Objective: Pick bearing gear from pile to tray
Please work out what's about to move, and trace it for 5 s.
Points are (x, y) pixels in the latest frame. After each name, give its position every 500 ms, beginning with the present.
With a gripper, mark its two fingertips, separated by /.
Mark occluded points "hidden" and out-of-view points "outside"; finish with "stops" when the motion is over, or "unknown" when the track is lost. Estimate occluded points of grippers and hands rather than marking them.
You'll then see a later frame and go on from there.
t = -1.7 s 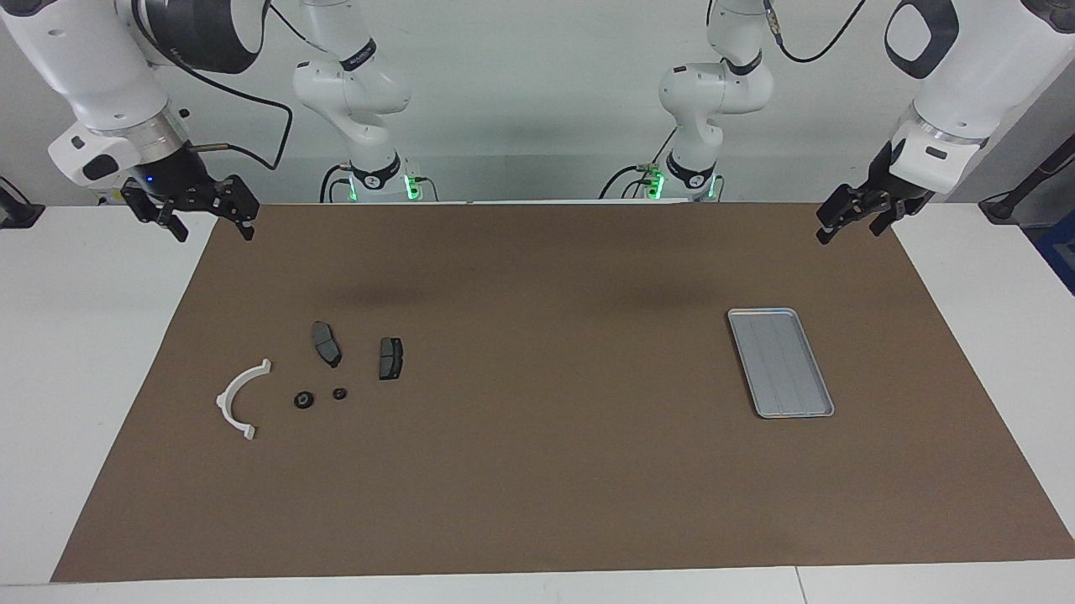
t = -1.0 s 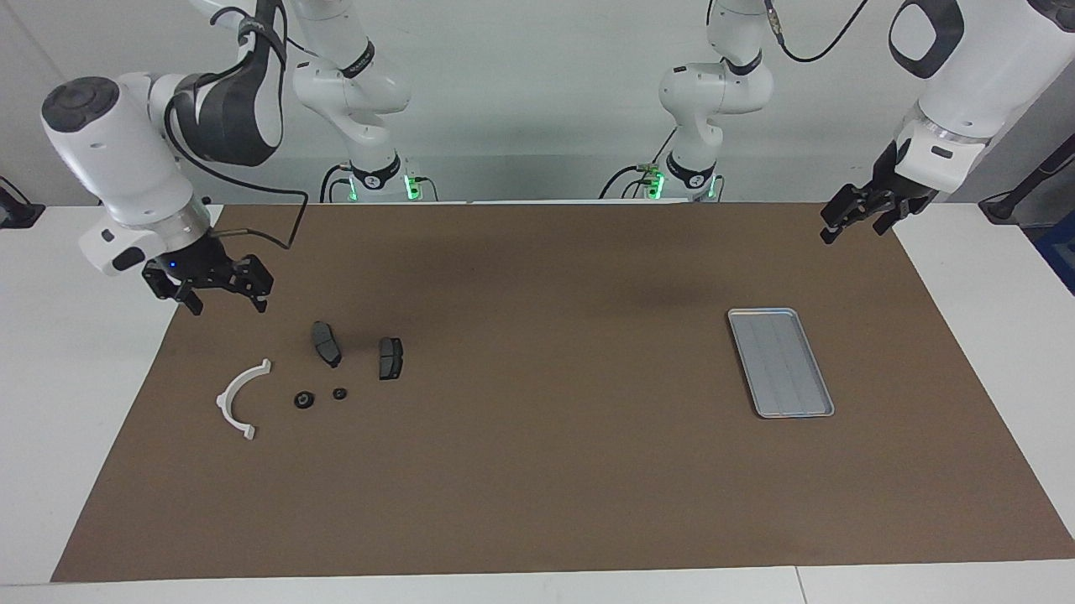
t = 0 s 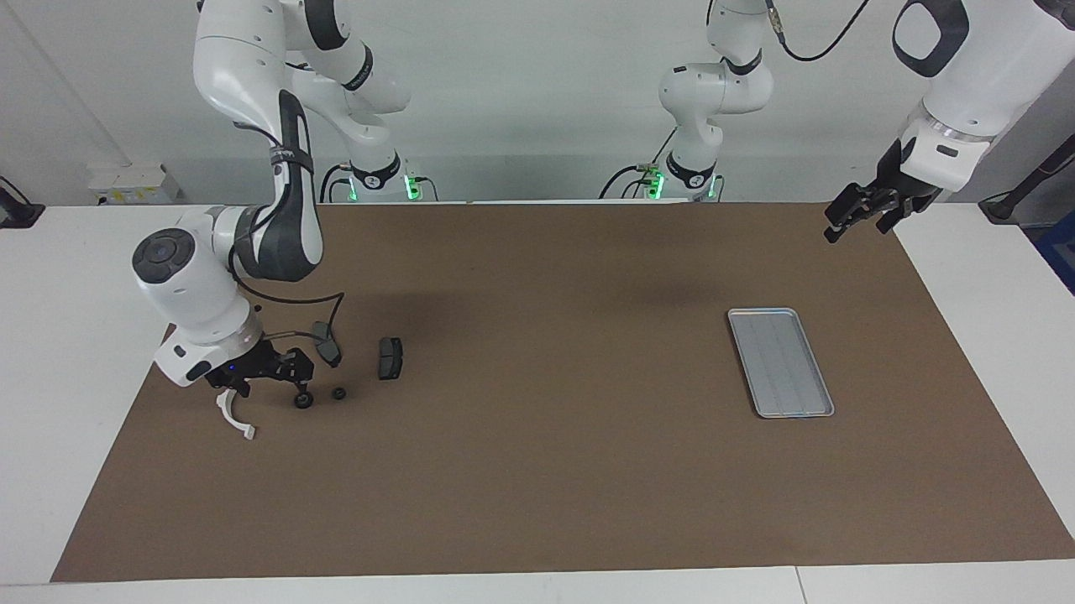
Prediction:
larger black bearing gear: (304, 399) (304, 399) (304, 399) (304, 399) (304, 399) (304, 399) (302, 399) (296, 397) (330, 380) (445, 332) (540, 298)
robot's right gripper: (248, 393)/(301, 389) (256, 403)/(307, 399) (275, 401)/(324, 396) (280, 398)/(327, 393) (280, 397)/(324, 393) (280, 397)/(324, 393) (285, 399)/(319, 396) (292, 400)/(309, 398) (298, 384)/(318, 383) (446, 329)/(466, 331) (540, 294)/(558, 296)

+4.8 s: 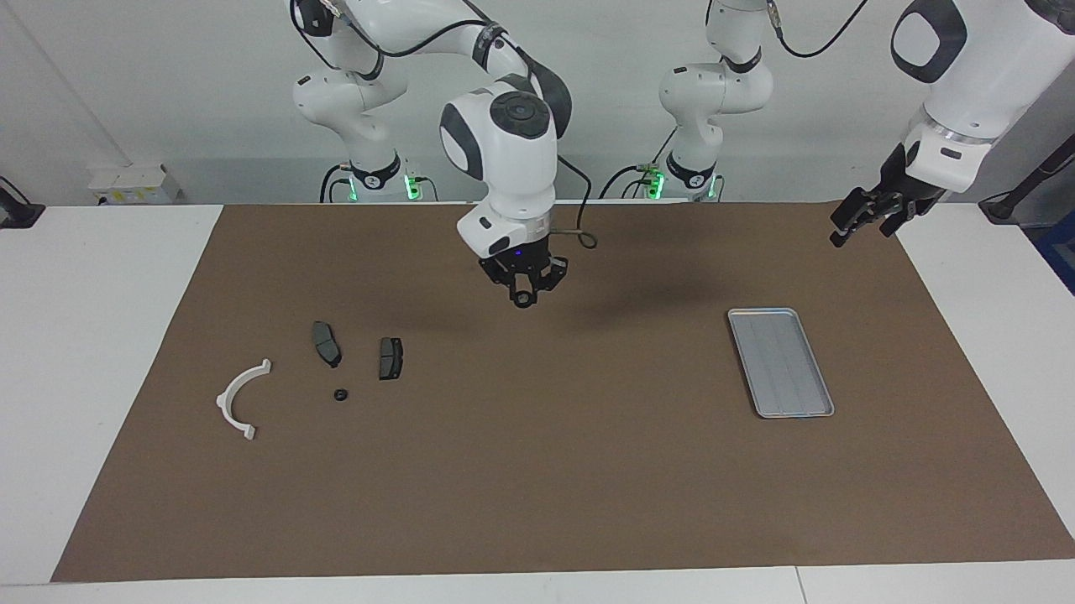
larger black bearing gear: (524, 299) (547, 308) (557, 322) (559, 330) stops
robot's left gripper: (840, 242)/(886, 233) (835, 243)/(881, 234) (832, 243)/(878, 234) (829, 245)/(874, 235) (825, 246)/(870, 235) (804, 250)/(847, 238) (716, 268)/(757, 252) (610, 312)/(651, 293) (561, 340)/(601, 321) (549, 343)/(588, 326) (544, 339)/(582, 324)
robot's right gripper: (512, 298)/(531, 301) (547, 304)/(564, 306) (552, 324)/(568, 326) (553, 332)/(568, 334) (541, 331)/(574, 335) (453, 343)/(503, 347) (281, 374)/(338, 365) (284, 375)/(336, 366) (295, 391)/(343, 383) (308, 399)/(354, 390) (317, 400)/(363, 391)

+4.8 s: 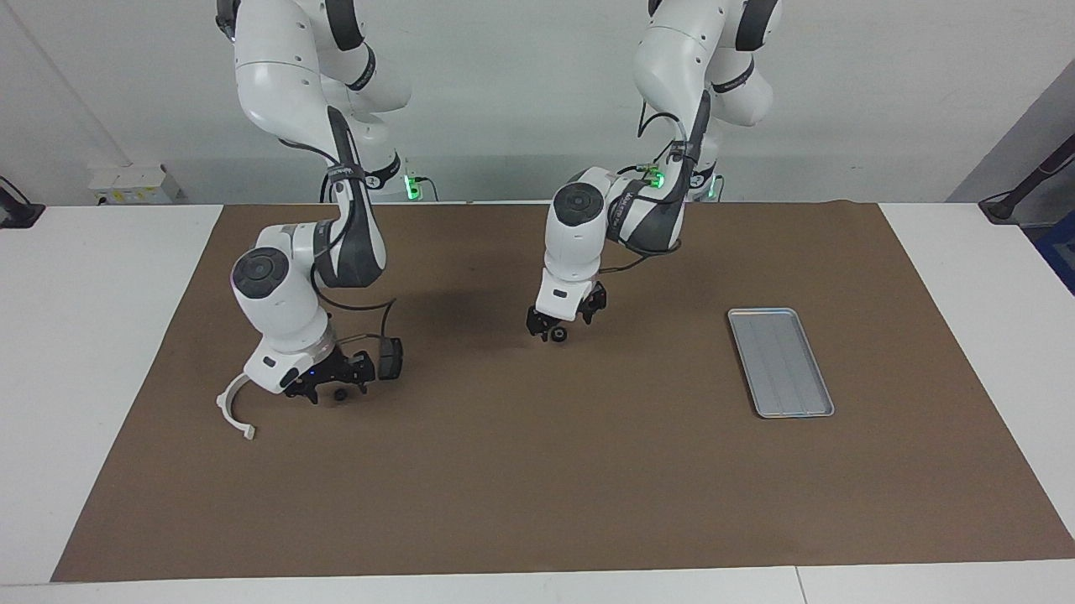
larger black bearing gear: (558, 334) (558, 334) (558, 334) (558, 334) (558, 334) (558, 334) (558, 334) (558, 334) (558, 334) (562, 334) (607, 332)
robot's left gripper: (544, 339)/(583, 323) (545, 341)/(581, 327) (542, 340)/(578, 327) (547, 339)/(575, 329) (545, 338)/(573, 328) (547, 338)/(571, 329) (547, 339)/(571, 329) (547, 339)/(571, 329) (550, 338)/(568, 330) (554, 339)/(568, 332) (600, 336)/(614, 328)
robot's right gripper: (316, 400)/(362, 391) (318, 396)/(362, 388) (328, 394)/(347, 391) (333, 393)/(345, 391) stops

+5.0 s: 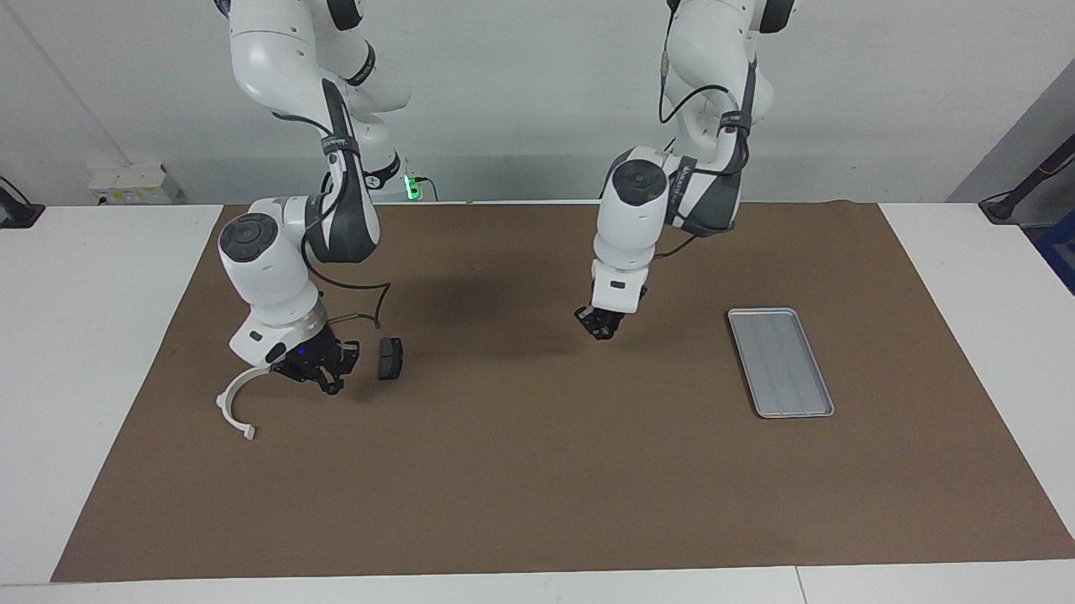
larger black bearing gear: (603, 332) (700, 332) (771, 340) (775, 339) (763, 339) stops
smaller black bearing gear: (333, 389) (442, 356) (544, 303) (553, 318) stops
robot's left gripper: (597, 337)/(610, 329) (694, 334)/(709, 328) (771, 343)/(786, 339) (771, 344)/(786, 340) (760, 342)/(773, 338) (756, 342)/(772, 338) (751, 343)/(779, 335) (754, 346)/(786, 336) (656, 339)/(694, 323) (546, 324)/(585, 307) (528, 334)/(566, 317)
robot's right gripper: (326, 387)/(339, 385) (434, 357)/(446, 356) (543, 299)/(554, 300) (548, 318)/(558, 319) (547, 321)/(558, 322) (547, 322)/(558, 323) (522, 323)/(557, 328) (419, 323)/(471, 322) (248, 282)/(309, 272) (211, 213)/(276, 205) (219, 209)/(283, 204)

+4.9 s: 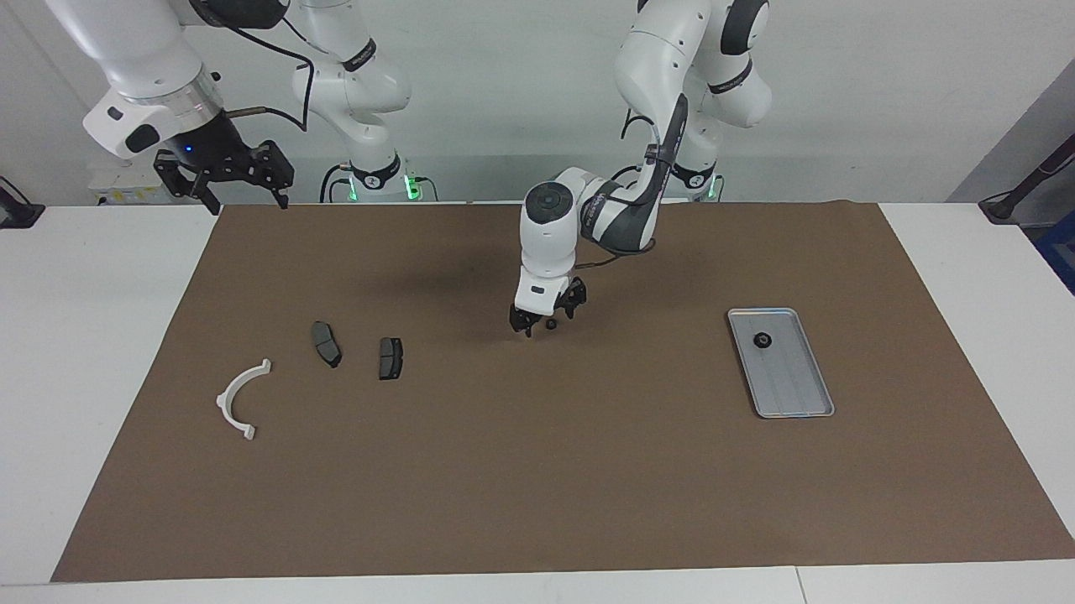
smaller black bearing gear: (551, 324) (551, 324) (551, 324) (551, 324) (550, 324) (554, 325) (590, 328) (682, 340) (756, 354) (783, 363) (774, 371)
robot's left gripper: (527, 335)/(565, 318) (532, 335)/(565, 321) (529, 333)/(560, 319) (534, 332)/(558, 321) (540, 330)/(552, 324) (544, 330)/(554, 326) (584, 328)/(594, 323) (679, 346)/(689, 341) (760, 355)/(770, 351) (779, 365)/(790, 362) (772, 375)/(782, 372)
robot's right gripper: (219, 210)/(282, 204) (222, 208)/(284, 203) (220, 208)/(283, 203) (219, 208)/(282, 203) (213, 205)/(277, 201) (202, 195)/(268, 191) (204, 196)/(270, 192) (203, 208)/(268, 205) (211, 219)/(274, 215) (215, 223)/(277, 220) (219, 225)/(280, 221)

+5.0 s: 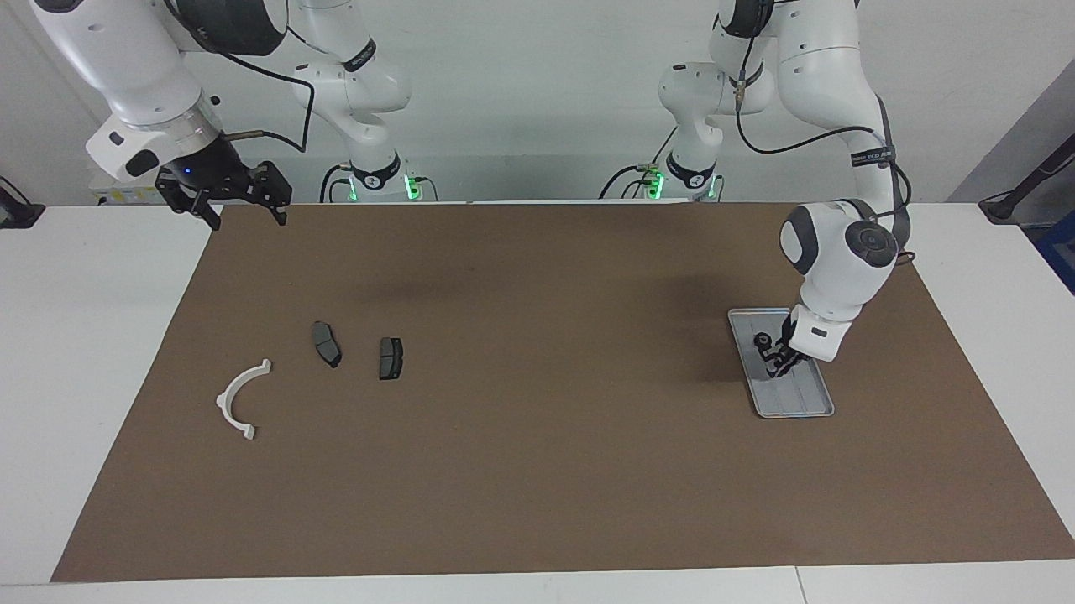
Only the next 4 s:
robot's left gripper: (772, 375)/(782, 372) (770, 381)/(780, 378) (768, 384)/(782, 379) (778, 381)/(818, 368) (819, 330)/(861, 316) (829, 255)/(872, 242) (823, 252)/(866, 240) (827, 260)/(872, 248) (828, 261)/(873, 249)

